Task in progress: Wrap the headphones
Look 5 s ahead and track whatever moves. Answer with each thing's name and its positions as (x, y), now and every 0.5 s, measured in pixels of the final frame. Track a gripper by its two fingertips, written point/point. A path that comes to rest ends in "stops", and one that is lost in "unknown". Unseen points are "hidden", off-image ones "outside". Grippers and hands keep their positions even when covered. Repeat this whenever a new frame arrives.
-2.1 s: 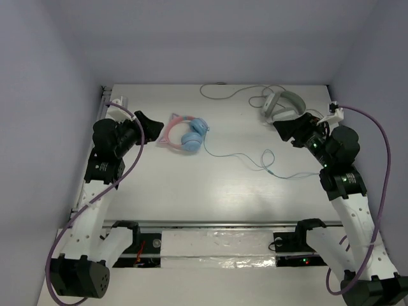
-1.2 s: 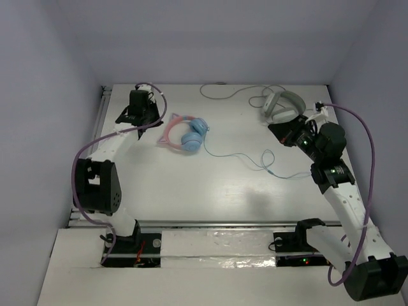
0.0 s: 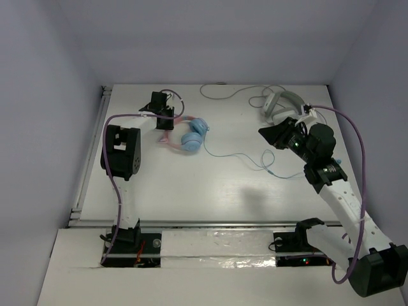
pink and blue cat-ear headphones: (186, 133) (190, 124) (197, 110) (200, 101) (201, 97) (202, 91) (202, 110) (206, 114) (204, 100) (199, 96) (195, 98)
robot's left gripper: (167, 128)/(172, 129) (169, 126)/(172, 126) (178, 106)/(181, 106) (181, 101)/(183, 101) (182, 98)/(184, 97) (189, 93)/(191, 92) (187, 110)/(189, 110) (194, 121)/(195, 121) (188, 102)/(189, 101) (179, 105)/(181, 103) (170, 104)/(172, 103)
robot's right gripper: (259, 129)/(261, 130) (257, 131)/(258, 131) (240, 127)/(250, 129) (237, 132)/(247, 133) (239, 137)/(244, 138) (234, 142)/(234, 142) (241, 121)/(241, 121) (235, 119)/(235, 119) (220, 141)/(220, 141) (205, 158)/(206, 157) (200, 180)/(199, 179)

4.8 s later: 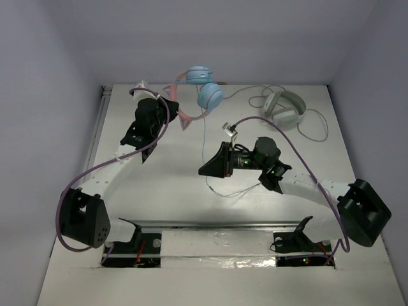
pink and blue cat-ear headphones: (196, 96) (192, 100) (199, 130) (204, 155) (209, 164) (213, 165) (216, 151) (220, 137) (222, 128) (216, 107) (202, 109)
robot's left gripper: (174, 104)/(176, 103) (168, 107)/(170, 106) (186, 125)/(189, 125) (180, 143)/(183, 144) (187, 154)/(190, 156) (193, 150)/(196, 152) (197, 140)/(200, 141) (197, 126)/(200, 127) (198, 119)/(201, 119) (190, 103)/(193, 103) (174, 107)/(177, 107)
robot's right gripper: (198, 172)/(198, 171) (203, 185)/(203, 185) (208, 156)/(208, 156) (225, 151)/(225, 151) (230, 133)/(230, 133) (236, 134)/(236, 134) (219, 142)/(223, 141) (215, 147)/(219, 145) (213, 148)/(216, 147) (207, 164)/(207, 164) (213, 181)/(213, 181)

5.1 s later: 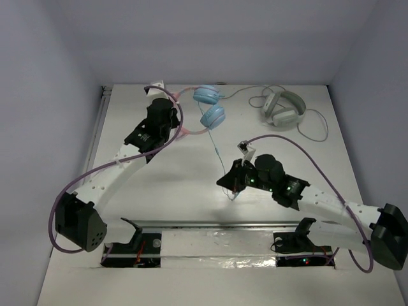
pink and blue cat-ear headphones: (200, 111) (206, 150) (205, 171) (212, 174) (213, 175) (212, 164) (216, 146) (219, 140) (220, 133) (222, 126) (222, 125)
robot's left gripper: (172, 113)/(175, 112) (181, 145)/(184, 146) (182, 160)/(185, 161) (191, 160)/(194, 161) (194, 161)/(196, 163) (189, 149)/(192, 150) (193, 138)/(196, 138) (196, 133)/(198, 133) (195, 128)/(198, 128) (199, 121)/(202, 121) (193, 122)/(196, 121)
robot's right gripper: (216, 182)/(216, 182) (223, 166)/(223, 166) (228, 153)/(228, 153) (235, 142)/(235, 142) (243, 136)/(243, 136) (235, 149)/(235, 149) (223, 153)/(223, 153) (219, 155)/(219, 155) (222, 159)/(222, 159) stops

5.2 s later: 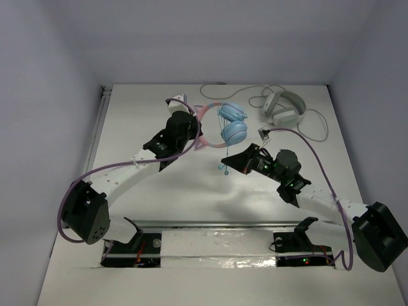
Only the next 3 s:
pink and blue cat-ear headphones: (222, 126) (223, 137) (219, 151) (219, 161) (219, 163) stops
robot's left gripper: (196, 123)/(199, 123) (201, 142)/(204, 141) (197, 152)/(200, 151) (202, 158)/(206, 157) (201, 158)/(204, 158) (192, 155)/(205, 155) (173, 121)/(198, 118)
robot's right gripper: (221, 160)/(221, 160) (221, 149)/(221, 149) (215, 151)/(216, 153) (214, 140)/(218, 145) (244, 131)/(244, 131) (272, 144)/(272, 144) (300, 132)/(314, 140)

